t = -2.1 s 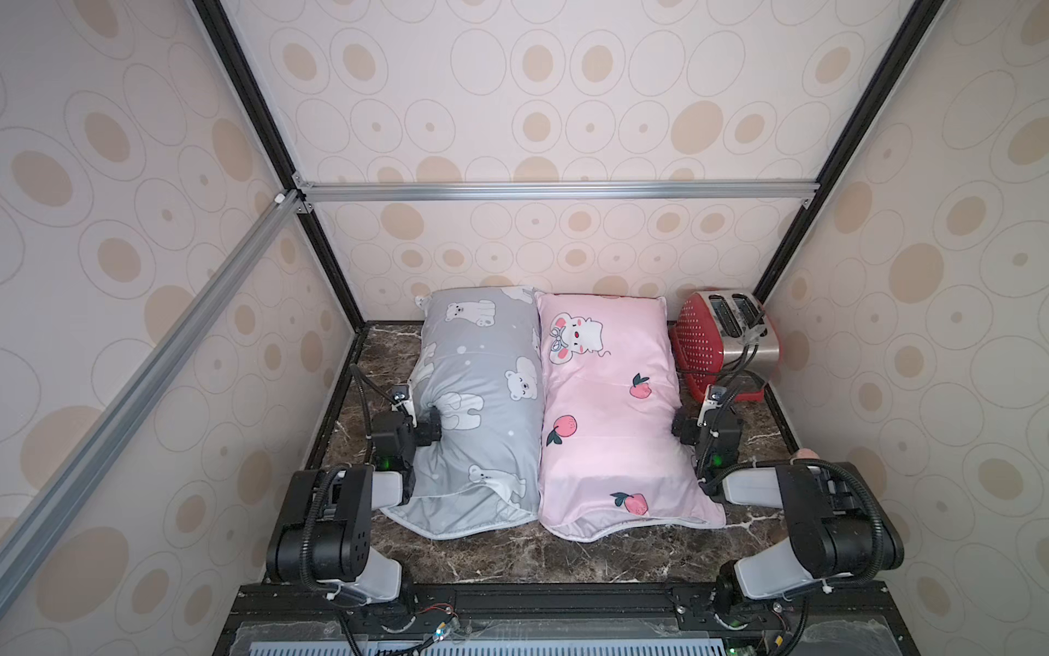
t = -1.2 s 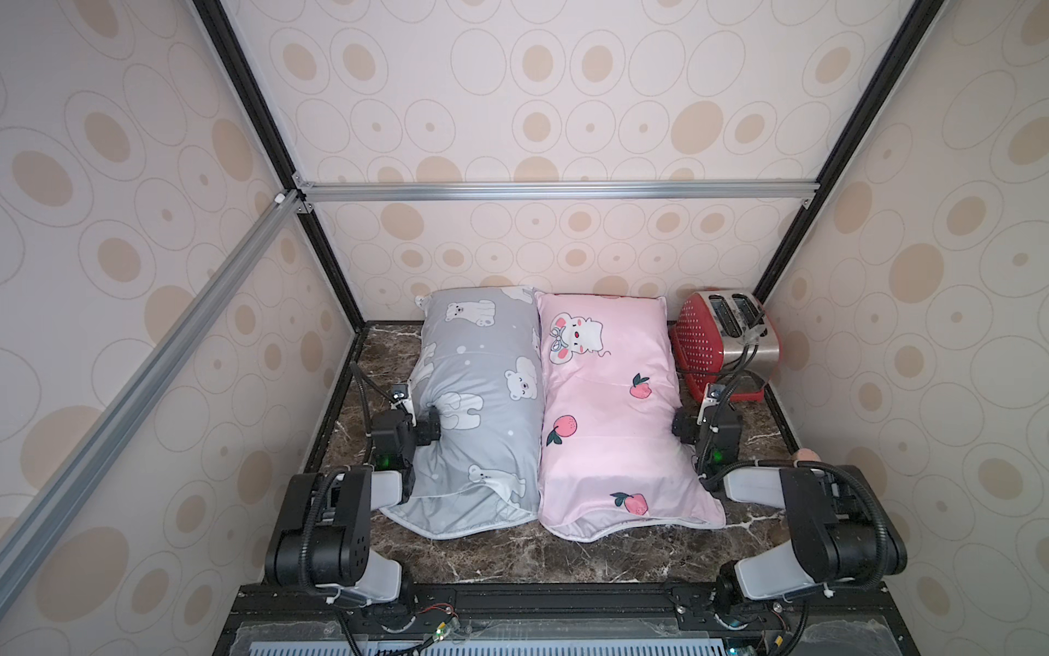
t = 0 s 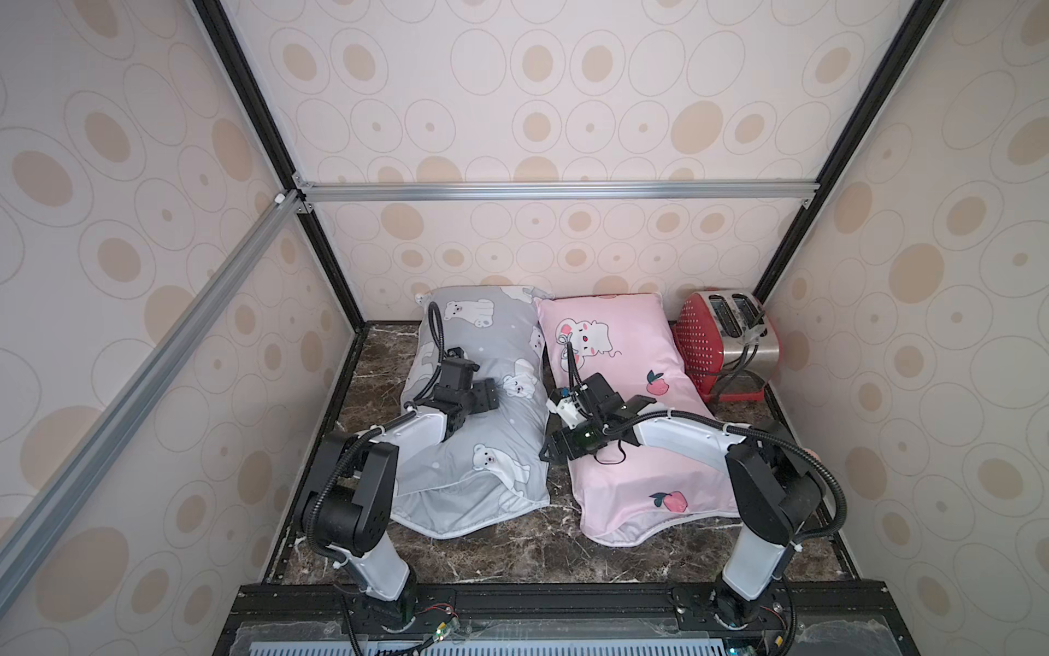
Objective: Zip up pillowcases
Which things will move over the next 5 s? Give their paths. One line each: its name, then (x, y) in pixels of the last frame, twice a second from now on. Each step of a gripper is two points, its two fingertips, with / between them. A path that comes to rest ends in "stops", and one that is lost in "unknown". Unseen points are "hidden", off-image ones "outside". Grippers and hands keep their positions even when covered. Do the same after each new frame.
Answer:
robot's left gripper: (457, 396)/(492, 389) (454, 389)/(488, 382) (454, 388)/(488, 380) (453, 389)/(487, 381) (411, 375)/(455, 371) (482, 448)/(508, 448) (524, 487)/(535, 484) (528, 495)/(536, 492) stops
robot's right gripper: (541, 455)/(564, 444) (523, 482)/(545, 473) (527, 490)/(539, 488) (532, 483)/(532, 483) (529, 483)/(529, 483) (534, 498)/(534, 498) (537, 501)/(537, 501) (542, 494)/(542, 494) stops

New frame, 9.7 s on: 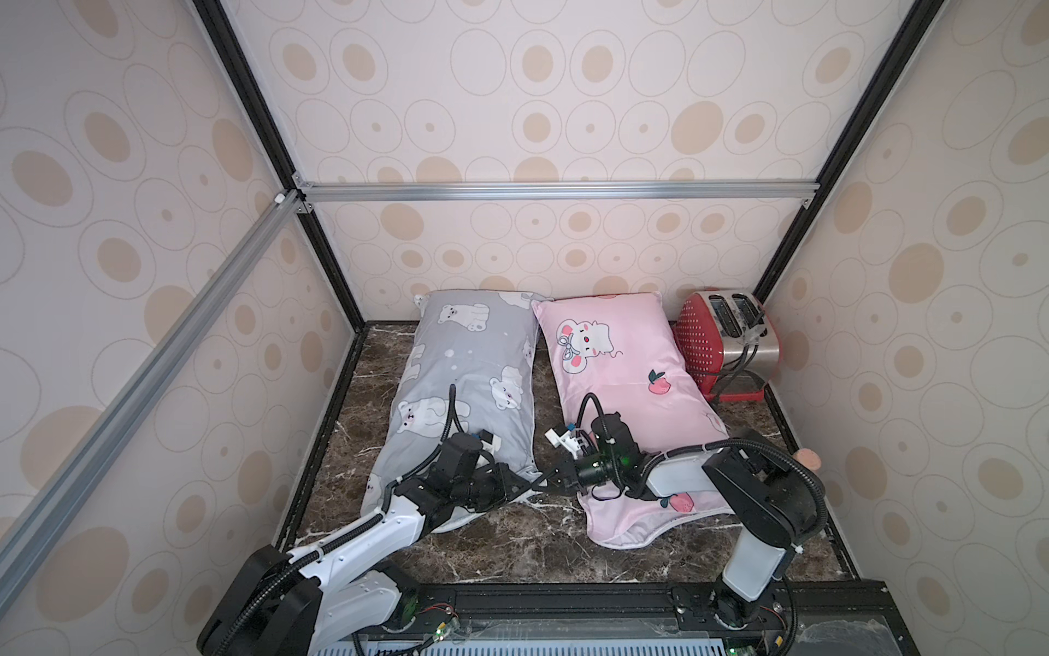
grey bear-print pillow: (462, 408) (462, 408) (463, 408) (475, 402) (486, 396) (490, 395) (498, 403) (477, 403) (457, 404) (452, 404) (446, 402)
pink peach-print pillow: (639, 420) (639, 420) (639, 420) (639, 420) (639, 420) (639, 420) (639, 420) (615, 418) (594, 417) (589, 419) (582, 420)
robot's left gripper: (526, 488)/(530, 486) (526, 488)/(527, 488) (503, 490)/(504, 489) (472, 502)/(473, 502) (455, 517)/(456, 516) (449, 523)/(450, 523) (472, 452)/(490, 450) (516, 442)/(530, 444) (428, 432)/(447, 432) (522, 379)/(544, 384) (574, 399)/(592, 403)
robot's right gripper: (534, 488)/(534, 488) (534, 487)/(534, 487) (536, 476)/(536, 476) (540, 436)/(540, 436) (555, 399)/(555, 399) (562, 395)/(562, 395) (594, 430)/(622, 431) (638, 442)/(677, 445) (559, 451)/(595, 445) (636, 462)/(674, 475) (602, 478)/(636, 485)

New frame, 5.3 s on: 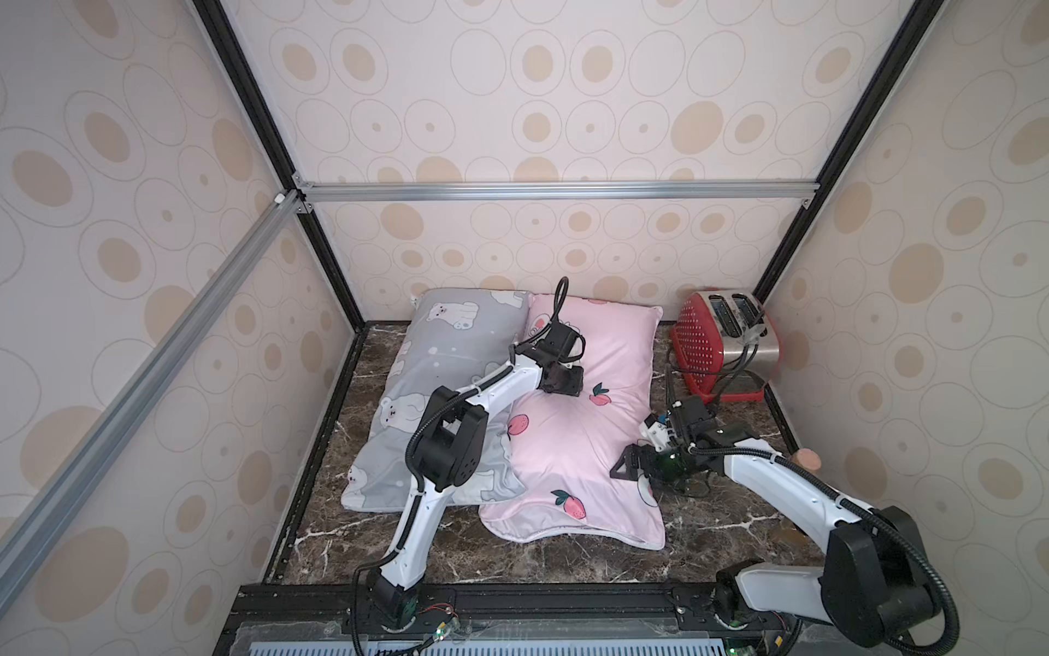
robot's left gripper: (564, 384)/(580, 386) (561, 377)/(578, 379) (562, 395)/(584, 401) (564, 408)/(582, 410) (564, 397)/(581, 399) (564, 396)/(580, 397) (559, 393)/(583, 395) (550, 377)/(578, 382) (613, 458)/(623, 456) (630, 465)/(634, 464) (632, 476)/(640, 474)
robot's right gripper: (612, 472)/(644, 482) (601, 500)/(633, 507) (591, 468)/(619, 479) (614, 481)/(645, 495) (623, 497)/(641, 508) (640, 495)/(657, 505) (646, 493)/(646, 493) (642, 489)/(643, 489) (643, 479)/(643, 479) (643, 471)/(643, 472) (643, 467)/(643, 467)

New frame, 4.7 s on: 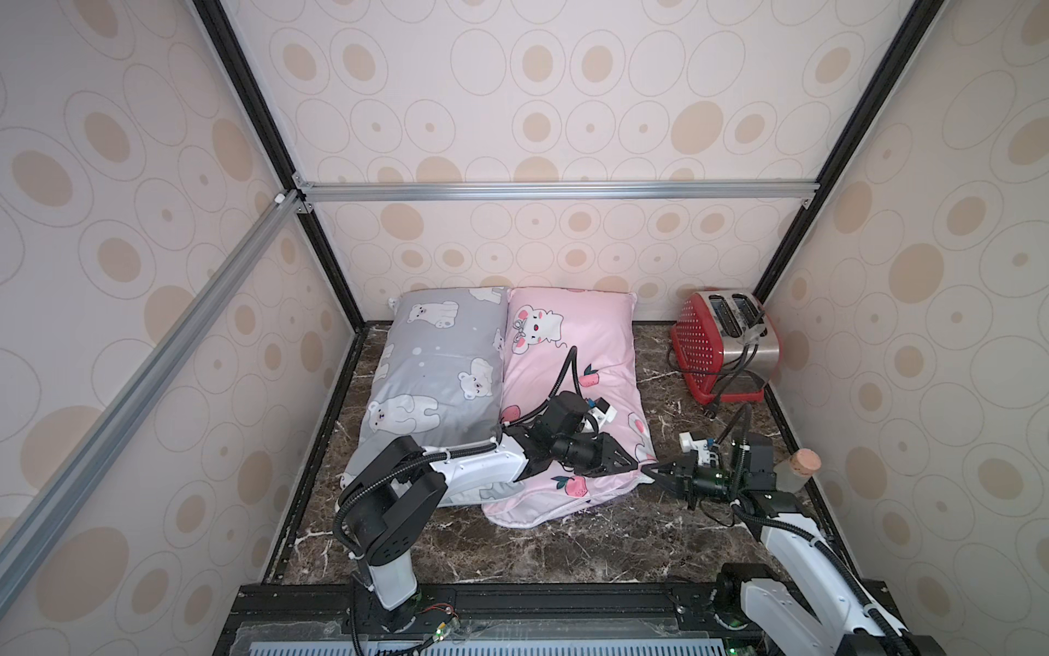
robot's left gripper: (632, 470)/(638, 468) (633, 475)/(641, 473) (638, 472)/(642, 470) (638, 473)/(641, 471) (637, 475)/(640, 473) (638, 475)/(639, 474) (624, 485)/(625, 485) (630, 480)/(637, 477) stops

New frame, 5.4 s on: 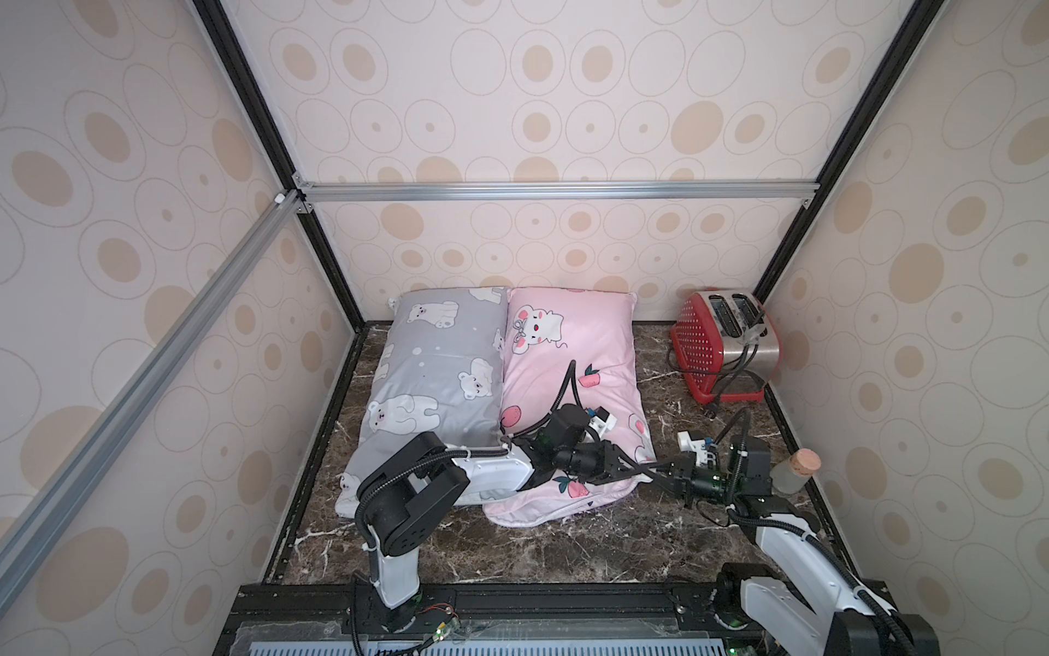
robot's left gripper: (633, 477)/(642, 473) (635, 476)/(643, 473) (635, 476)/(641, 474) (636, 477)/(640, 475) (639, 477)/(640, 476) (639, 478)/(640, 478) (628, 488)/(629, 487) (604, 493)/(605, 493) (573, 498)/(574, 498) (542, 508)/(543, 509) (527, 512)/(528, 512)
robot's right gripper: (643, 469)/(643, 469) (641, 468)/(641, 468) (641, 469)/(641, 470) (641, 469)/(641, 469) (642, 467)/(642, 468) (643, 468)/(643, 469) (648, 469)/(648, 469) (653, 463)/(653, 463) (667, 454)/(668, 454) (681, 445)/(681, 445) (691, 432)/(692, 432)

